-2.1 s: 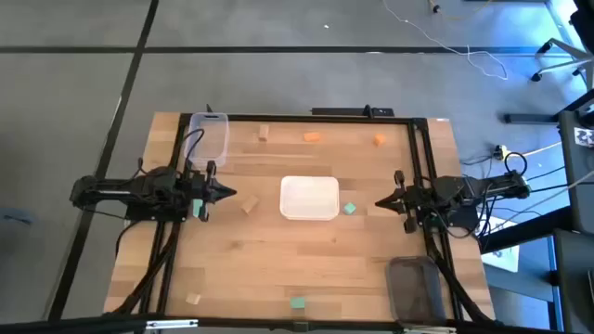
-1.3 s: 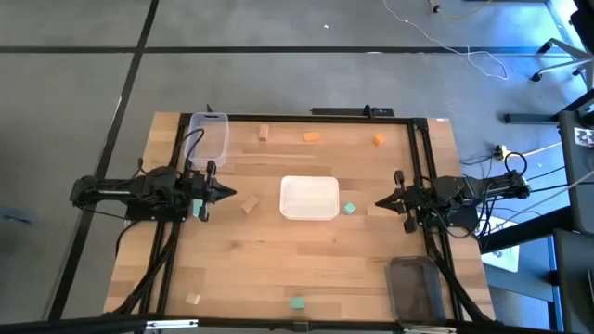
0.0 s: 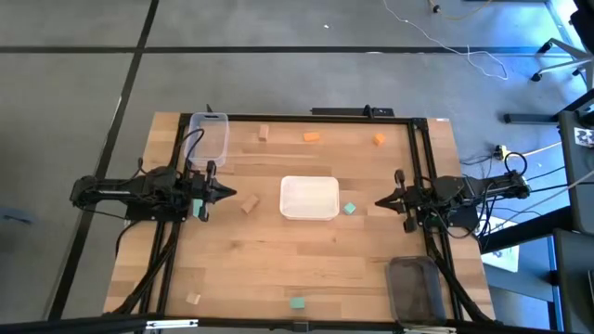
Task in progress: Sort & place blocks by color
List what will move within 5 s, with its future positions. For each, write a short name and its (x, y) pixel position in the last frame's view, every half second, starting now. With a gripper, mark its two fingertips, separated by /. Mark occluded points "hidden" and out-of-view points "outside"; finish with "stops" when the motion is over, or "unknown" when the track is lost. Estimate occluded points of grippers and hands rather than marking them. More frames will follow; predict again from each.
robot's left gripper: (236, 194)/(236, 194) (236, 194)/(236, 194) (236, 194)/(236, 194) (233, 189)/(233, 189) (226, 183)/(226, 183) (230, 179)/(230, 179) stops
robot's right gripper: (375, 204)/(375, 203) (378, 181)/(378, 181) (384, 171)/(384, 171) (393, 167)/(393, 167) (395, 168)/(401, 165) (386, 186)/(391, 181) (367, 204)/(366, 196) (356, 211)/(352, 203) (351, 209)/(349, 202) stops

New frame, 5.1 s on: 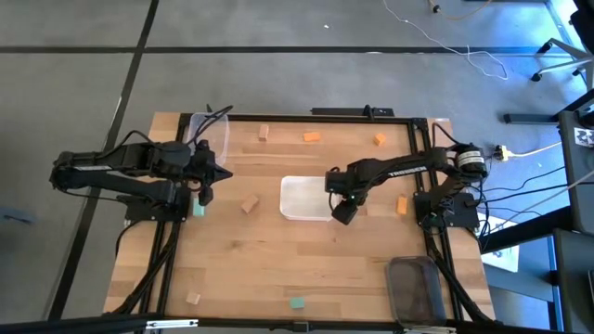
robot's right gripper: (348, 211)/(352, 205) (348, 210)/(352, 204) (342, 207)/(346, 201) (343, 207)/(346, 200) (337, 206)/(340, 200) (341, 207)/(345, 201) (341, 211)/(346, 205) (344, 212)/(353, 199) stops

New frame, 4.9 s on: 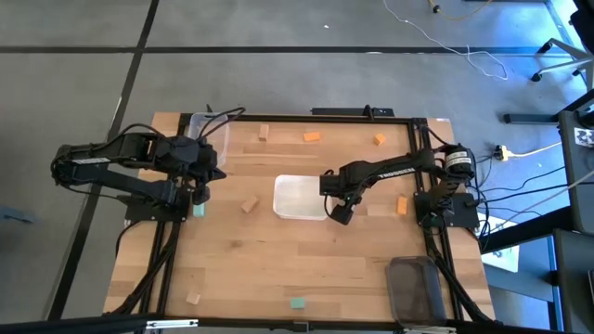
teal cube: hidden hidden hidden hidden hidden hidden (347, 200) (331, 188) hidden hidden (315, 196)
robot's right gripper: (345, 212)/(353, 198) (344, 216)/(351, 202) (344, 214)/(350, 204) (346, 212)/(350, 206) (345, 213)/(348, 207) (352, 214)/(356, 208) (340, 201)/(344, 194) (314, 184)/(318, 178) (315, 192)/(319, 186) (315, 194)/(320, 186) (298, 179)/(303, 172)

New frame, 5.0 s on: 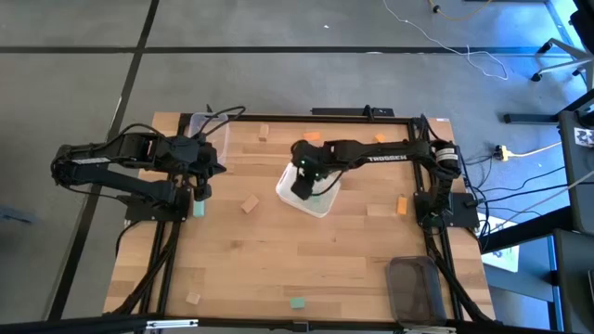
white tray: (308, 189) (308, 189) (308, 189) (308, 189) (307, 193) (305, 200) (304, 201) (305, 200) stops
robot's right gripper: (298, 179)/(303, 172) (298, 159)/(298, 158) (305, 149)/(305, 149) (305, 154)/(305, 154) (301, 170)/(301, 170) (295, 175)/(295, 175) (304, 182)/(304, 182) (328, 199)/(328, 199) (329, 185)/(329, 185) (316, 174)/(316, 174) (298, 155)/(298, 155)

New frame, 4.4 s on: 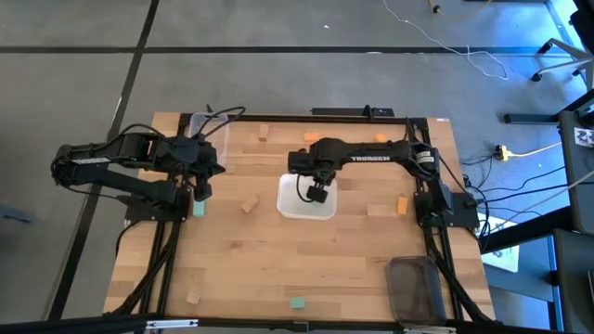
robot's left gripper: (225, 171)/(225, 171) (228, 169)/(228, 169) (223, 171)/(224, 173) (226, 184)/(228, 188) stops
robot's right gripper: (324, 178)/(324, 178) (300, 157)/(300, 157) (299, 153)/(299, 153) (299, 153)/(299, 153) (299, 162)/(299, 162) (306, 174)/(306, 174) (315, 179)/(315, 179) (319, 172)/(319, 172) stops

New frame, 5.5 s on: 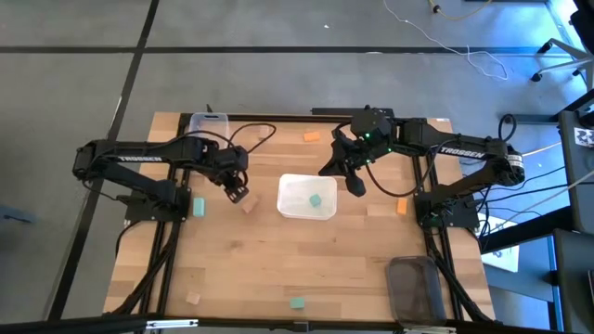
robot's left gripper: (234, 180)/(240, 187) (243, 188)/(249, 196) (248, 195)/(253, 203) (249, 198)/(253, 206) (249, 200)/(254, 207) (246, 200)/(250, 206) (248, 194)/(251, 200) (235, 153)/(241, 157) (215, 134)/(222, 135) (222, 137)/(228, 137) (219, 137)/(226, 138)
robot's right gripper: (319, 175)/(319, 174) (319, 175)/(319, 174) (319, 175)/(319, 175) (319, 175)/(319, 174) (319, 175)/(319, 174) (319, 175)/(319, 174) (319, 175)/(319, 174) (316, 164)/(316, 164) (318, 151)/(318, 151) stops

